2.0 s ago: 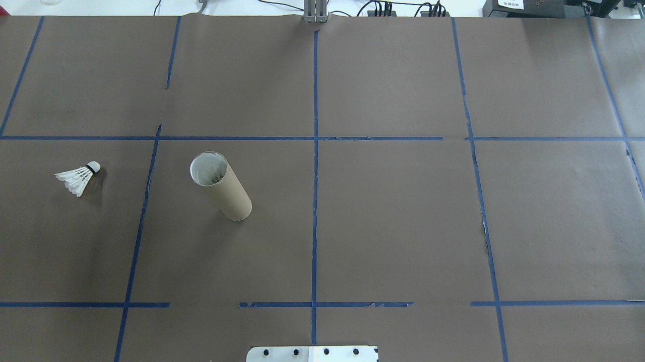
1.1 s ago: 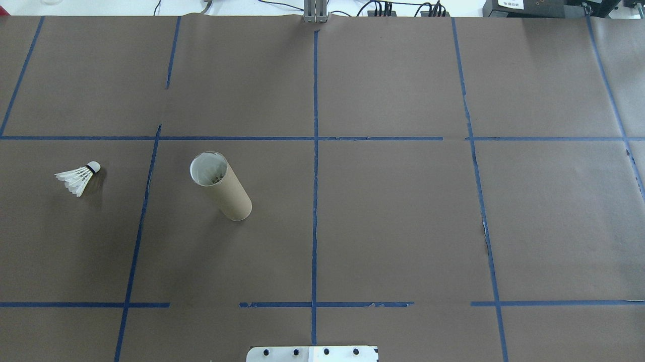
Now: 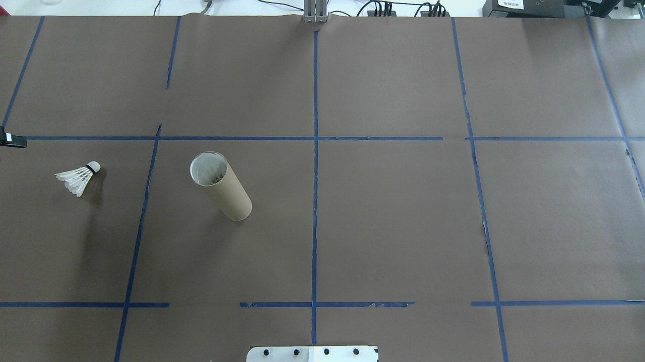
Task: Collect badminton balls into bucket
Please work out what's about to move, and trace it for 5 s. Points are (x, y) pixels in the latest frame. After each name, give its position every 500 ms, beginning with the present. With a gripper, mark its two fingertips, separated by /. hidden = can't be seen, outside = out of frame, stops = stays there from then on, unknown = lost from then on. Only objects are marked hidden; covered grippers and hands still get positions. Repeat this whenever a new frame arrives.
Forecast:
white feather shuttlecock: (79, 178) (79, 178) (79, 178) (79, 178) (79, 178) (79, 178) (79, 178) (80, 178) (81, 182) (71, 177) (84, 163)
black robot gripper: (26, 143)/(1, 158) (52, 149)/(29, 166) (75, 158)/(53, 180) (63, 166)/(41, 190) (71, 161)/(49, 186) (84, 158)/(62, 183) (88, 163)/(68, 185) (89, 169)/(69, 182) (87, 175)/(81, 178) (76, 168)/(73, 171) (91, 154)/(88, 157)

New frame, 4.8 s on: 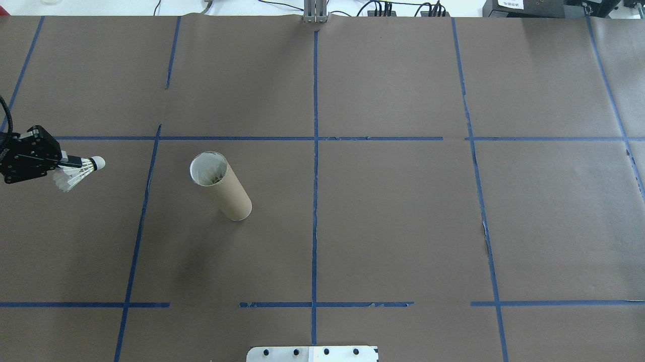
white feather shuttlecock: (77, 171) (91, 155) (112, 132) (134, 120) (170, 148) (178, 140) (188, 137) (198, 139) (204, 152) hidden hidden
black robot gripper: (83, 162)/(80, 165) (100, 145)/(97, 149) (129, 123)/(126, 127) (158, 112)/(154, 115) (195, 141)/(191, 145) (200, 139)/(196, 143) (205, 139)/(201, 142) (210, 142)/(206, 145) (215, 152)/(211, 155) (222, 162)/(218, 165) (227, 165)/(217, 171)

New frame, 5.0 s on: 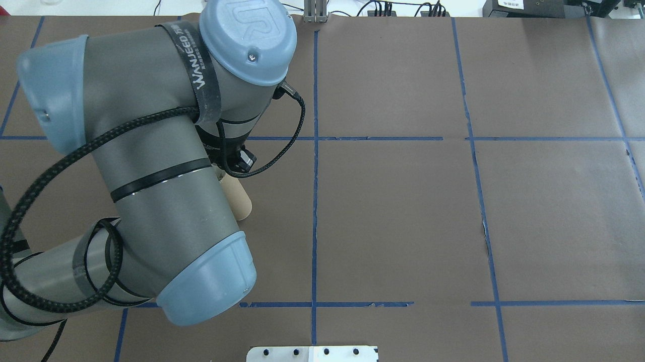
black robot gripper: (227, 165)/(217, 171) (227, 151)/(213, 155) (223, 134)/(204, 136) (173, 93)/(155, 98) (116, 73)/(98, 79) (73, 60)/(54, 66) outside outside outside outside outside

